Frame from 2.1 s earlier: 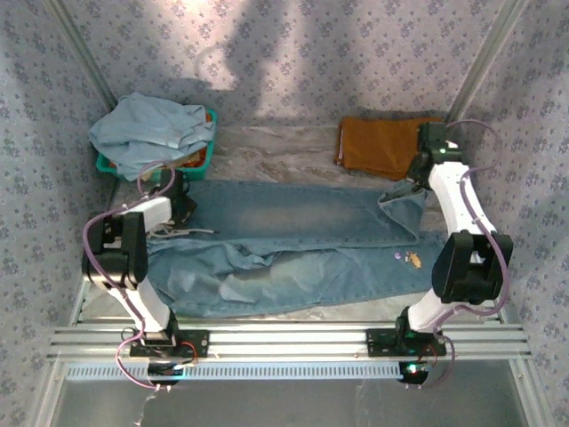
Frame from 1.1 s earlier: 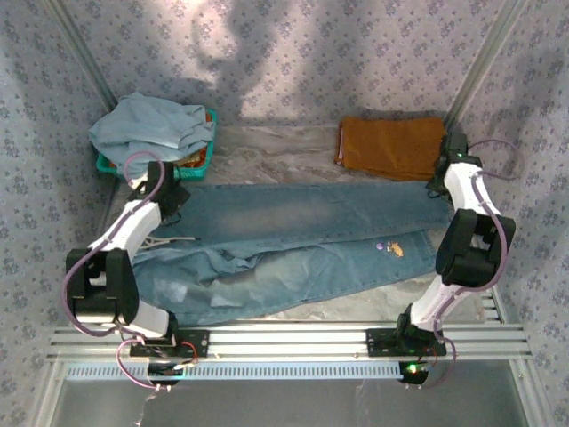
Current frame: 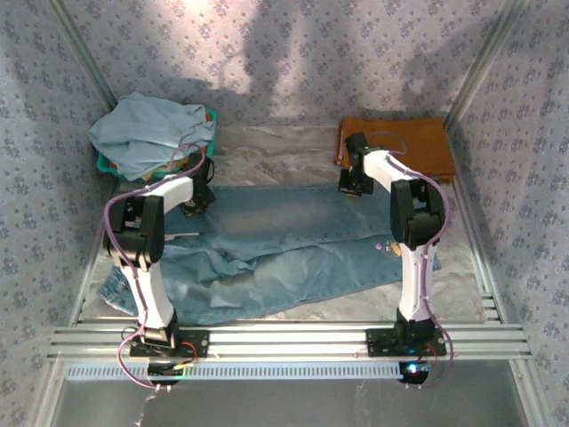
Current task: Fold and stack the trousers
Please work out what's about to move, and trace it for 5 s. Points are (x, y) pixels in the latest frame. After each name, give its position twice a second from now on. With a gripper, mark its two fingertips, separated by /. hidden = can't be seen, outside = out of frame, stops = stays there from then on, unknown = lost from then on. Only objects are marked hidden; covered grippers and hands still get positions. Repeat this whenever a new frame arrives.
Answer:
blue denim jeans: (265, 248) (265, 247) (265, 245) (265, 245) (274, 245) (277, 246) (278, 248) (278, 250) (279, 250) (280, 247) (282, 244)
robot's left gripper: (197, 207)/(198, 207) (189, 198)/(189, 198) (172, 196)/(180, 191) (168, 216)/(193, 197) (179, 237)/(199, 217) (171, 237)/(188, 213) (171, 233)/(189, 209) (167, 243)/(184, 218) (169, 236)/(189, 213) (198, 256)/(219, 236) (205, 248)/(226, 227)
robot's right gripper: (350, 193)/(351, 193) (351, 179)/(351, 179) (347, 161)/(351, 161) (378, 218)/(388, 223) (410, 250)/(410, 251) (422, 253)/(423, 256) (390, 210)/(390, 211) (404, 222)/(404, 223) (397, 229)/(397, 230) (406, 255)/(406, 255) (422, 242)/(423, 242)

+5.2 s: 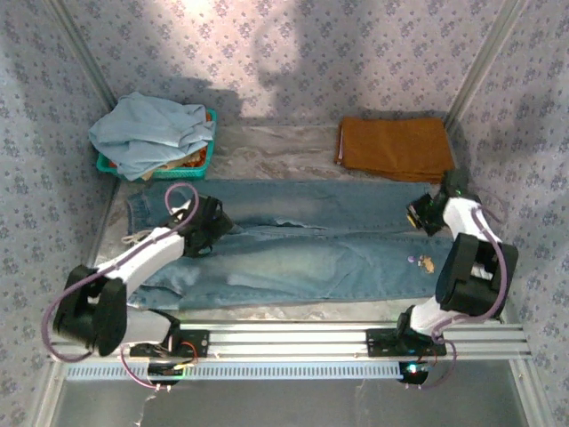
blue denim jeans: (283, 243) (284, 243) (284, 243) (285, 243) (285, 243) (286, 242) (286, 242) (286, 243) (287, 240) (282, 230) (276, 227)
robot's left gripper: (200, 244)/(223, 224) (156, 264)/(176, 237) (144, 287)/(162, 258) (121, 309)/(133, 274) (136, 315)/(143, 284) (140, 295)/(143, 286) (146, 280)/(147, 278) (150, 273)/(151, 271) (147, 267)/(147, 265) (131, 245)/(131, 242) (112, 230)/(113, 228)
robot's right gripper: (411, 218)/(411, 219) (404, 212)/(404, 213) (404, 209)/(405, 209) (367, 208)/(367, 209) (370, 223)/(376, 229) (387, 240)/(396, 250) (416, 273)/(425, 294) (419, 292)/(423, 310) (421, 302)/(421, 303) (431, 259)/(431, 259) (440, 242)/(440, 243)

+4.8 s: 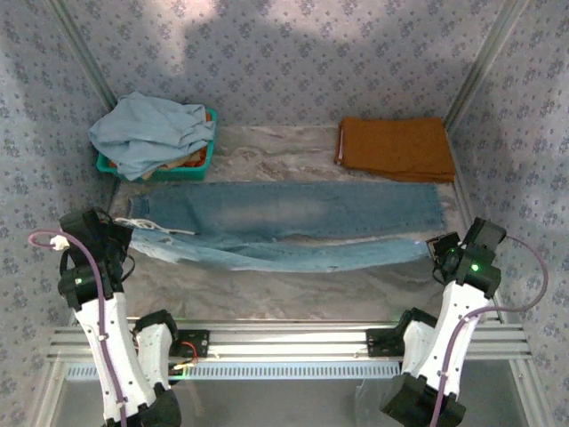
blue denim jeans: (277, 226) (275, 227) (272, 225) (268, 224) (267, 223) (266, 223) (265, 222) (264, 221) (264, 221) (263, 222) (259, 223)
robot's left gripper: (117, 234)/(118, 231) (110, 214)/(111, 211) (114, 198)/(115, 196) (123, 199)/(125, 197) (123, 204)/(131, 192) (156, 209)/(176, 193) (210, 261)/(232, 254) (211, 257)/(217, 255) (207, 247)/(207, 247) (206, 249)/(207, 249) (192, 255)/(207, 248)
robot's right gripper: (436, 248)/(436, 248) (437, 230)/(438, 231) (418, 189)/(419, 190) (398, 177)/(399, 177) (388, 178)/(394, 182) (365, 187)/(378, 193) (326, 238)/(341, 247) (317, 232)/(324, 238) (316, 219)/(320, 223) (316, 223)/(320, 226) (344, 229)/(355, 239)

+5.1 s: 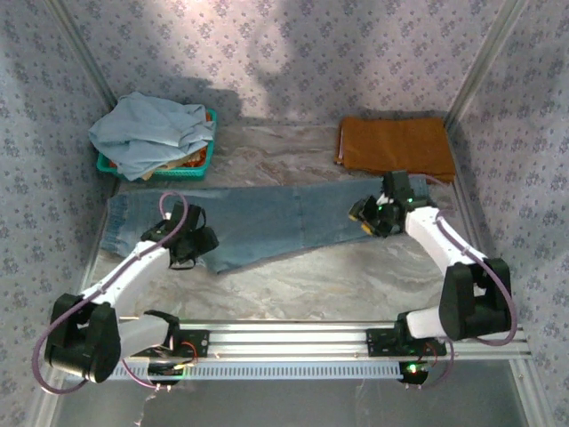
robot's left gripper: (191, 251)/(210, 241) (198, 234)/(206, 229) (188, 240)/(199, 230) (181, 239)/(195, 227) (177, 237)/(192, 223) (175, 231)/(191, 216) (179, 230)/(195, 215) (193, 233)/(206, 218) (190, 229)/(199, 213) (188, 235)/(203, 214) (187, 234)/(204, 214)
robot's right gripper: (353, 216)/(362, 225) (383, 223)/(383, 224) (388, 225)/(388, 226) (385, 216)/(386, 218) (356, 206)/(357, 207) (318, 225)/(319, 225) (328, 227)/(329, 227) (325, 210)/(326, 210) (370, 209)/(381, 215) (426, 208)/(443, 223) (434, 216)/(437, 218)

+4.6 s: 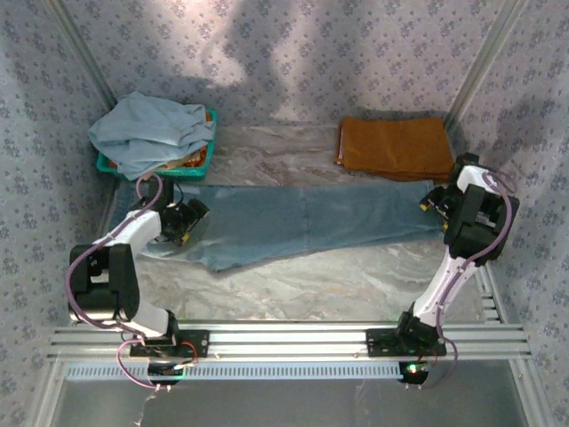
blue denim jeans: (265, 222) (265, 222) (262, 222) (254, 222) (243, 222) (232, 223) (230, 223) (230, 223) (230, 223) (230, 224) (242, 222)
robot's left gripper: (188, 235)/(204, 214) (187, 234)/(204, 214) (184, 230)/(201, 210) (181, 227)/(197, 207) (180, 226)/(196, 206) (181, 224)/(197, 204) (181, 223)/(197, 202) (244, 209)/(245, 209) (246, 225)/(246, 225) stops
robot's right gripper: (427, 210)/(444, 225) (434, 216)/(436, 217) (411, 195)/(412, 196) (331, 178)/(332, 179) (276, 194)/(277, 195) (248, 204)/(250, 204) (234, 208)/(251, 213) (314, 184)/(315, 184) (318, 199)/(325, 201) (324, 213)/(339, 219) (325, 226)/(326, 227)

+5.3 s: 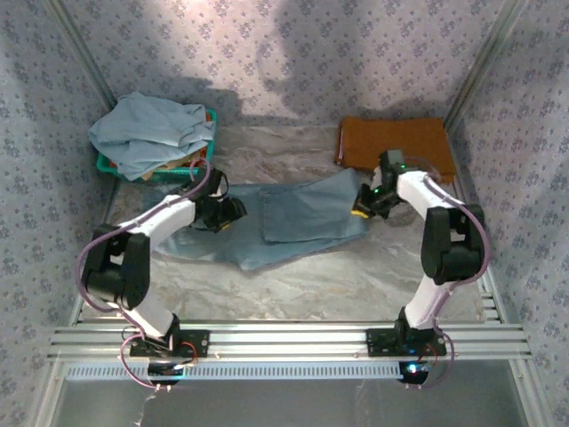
blue denim jeans: (260, 220) (316, 203) (293, 208) (280, 211) (271, 214) (268, 214) (268, 214) (268, 214) (266, 216) (264, 218) (262, 220)
robot's left gripper: (229, 224)/(243, 215) (189, 222)/(203, 211) (197, 236)/(207, 229) (202, 236)/(209, 231) (203, 236)/(209, 232) (202, 236)/(208, 233) (190, 231)/(201, 223) (221, 224)/(222, 224) (217, 231)/(217, 231) (208, 236)/(224, 227) (203, 237)/(221, 226)
robot's right gripper: (355, 212)/(355, 212) (407, 174)/(408, 175) (325, 163)/(326, 163) (258, 187)/(259, 188) (236, 206)/(237, 206) (210, 214)/(224, 216) (258, 189)/(266, 192) (302, 227)/(303, 228) (307, 228)/(309, 229) (347, 161)/(366, 163) (359, 169)/(360, 169)

